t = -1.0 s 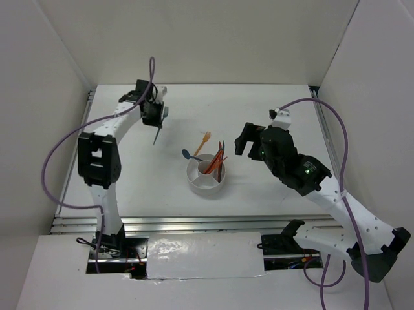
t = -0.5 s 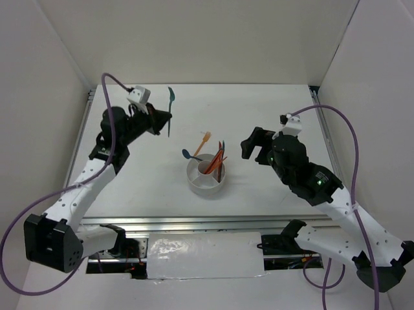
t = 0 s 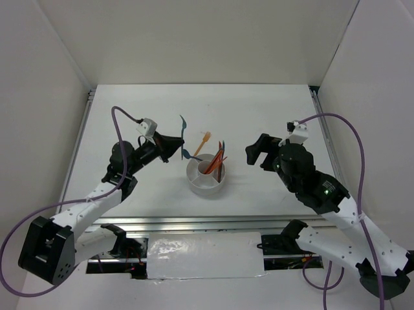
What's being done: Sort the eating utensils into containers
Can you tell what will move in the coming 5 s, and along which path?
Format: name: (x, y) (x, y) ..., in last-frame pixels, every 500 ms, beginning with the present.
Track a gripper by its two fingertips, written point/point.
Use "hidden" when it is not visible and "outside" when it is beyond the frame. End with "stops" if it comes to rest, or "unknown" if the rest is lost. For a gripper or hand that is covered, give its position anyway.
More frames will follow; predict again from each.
teal plastic fork: (182, 136) (190, 146) (192, 150) (194, 154) (194, 159) stops
orange plastic fork: (201, 145) (201, 145) (201, 145) (201, 145) (201, 145) (201, 145) (201, 145) (201, 145) (199, 145) (190, 142) (178, 131)
robot's left gripper: (183, 140)/(183, 140) (191, 149)/(191, 149) (192, 153)/(192, 153) (192, 157)/(194, 158) (189, 152)/(195, 158) (156, 102)/(170, 104) (190, 123)/(203, 126) (192, 142)/(204, 146) (197, 148)/(204, 151) (188, 142)/(190, 142) (170, 124)/(172, 124)
robot's right gripper: (247, 147)/(270, 151) (247, 148)/(270, 153) (246, 149)/(269, 153) (247, 150)/(270, 154) (245, 150)/(268, 154) (222, 142)/(246, 143) (222, 134)/(246, 138) (225, 137)/(249, 142) (227, 136)/(251, 141) stops

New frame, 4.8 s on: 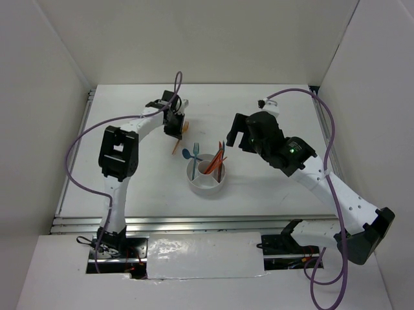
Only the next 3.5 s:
orange plastic fork: (180, 137) (175, 123) (181, 129) (191, 144) (196, 155) (196, 159) stops
robot's left gripper: (179, 137)/(181, 138) (164, 112)/(166, 112) (185, 140)/(186, 141) (194, 144)/(195, 145) (195, 154)/(197, 155) (191, 156)/(197, 159) (178, 122)/(188, 126) (126, 129)/(143, 125)
robot's right gripper: (229, 135)/(252, 140) (229, 135)/(252, 140) (236, 141)/(260, 145) (241, 142)/(264, 146) (242, 143)/(265, 147) (238, 144)/(261, 148) (230, 157)/(252, 161) (238, 155)/(261, 160)

